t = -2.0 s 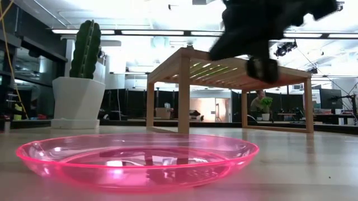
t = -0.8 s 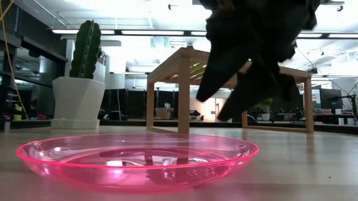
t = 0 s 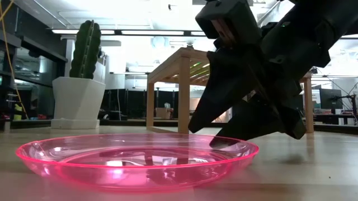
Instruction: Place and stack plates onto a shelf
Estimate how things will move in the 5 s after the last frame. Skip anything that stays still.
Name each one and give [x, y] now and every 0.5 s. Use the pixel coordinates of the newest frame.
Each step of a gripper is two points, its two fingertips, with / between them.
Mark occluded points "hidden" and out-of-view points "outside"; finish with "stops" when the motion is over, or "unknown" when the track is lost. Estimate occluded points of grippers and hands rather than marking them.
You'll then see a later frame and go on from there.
pink translucent plate: [137, 160] [125, 161] hidden hidden hidden hidden hidden [261, 70] stops
robot's right gripper: [194, 141]/[214, 157] [209, 169]/[212, 171] [180, 131]/[180, 131] outside outside [271, 32]/[271, 32] [284, 56]/[284, 56] [279, 62]/[280, 63] [272, 46]/[284, 53] outside/[258, 13] outside

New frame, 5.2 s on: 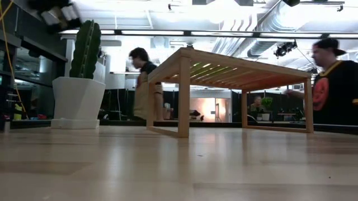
green translucent plate: hidden hidden hidden hidden hidden hidden [203, 49] [206, 61] [207, 66] stops
robot's left gripper: outside outside outside outside outside outside [183, 48]/[183, 48] [185, 51]/[186, 50] [182, 47]/[187, 40] outside outside

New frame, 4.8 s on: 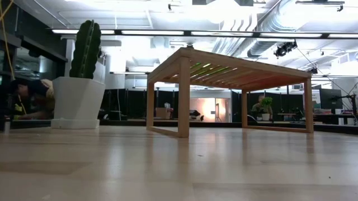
robot's left gripper: outside outside outside outside outside stops
robot's right gripper: outside outside outside outside outside [303, 14]/[303, 14] [299, 37]/[299, 37] stops

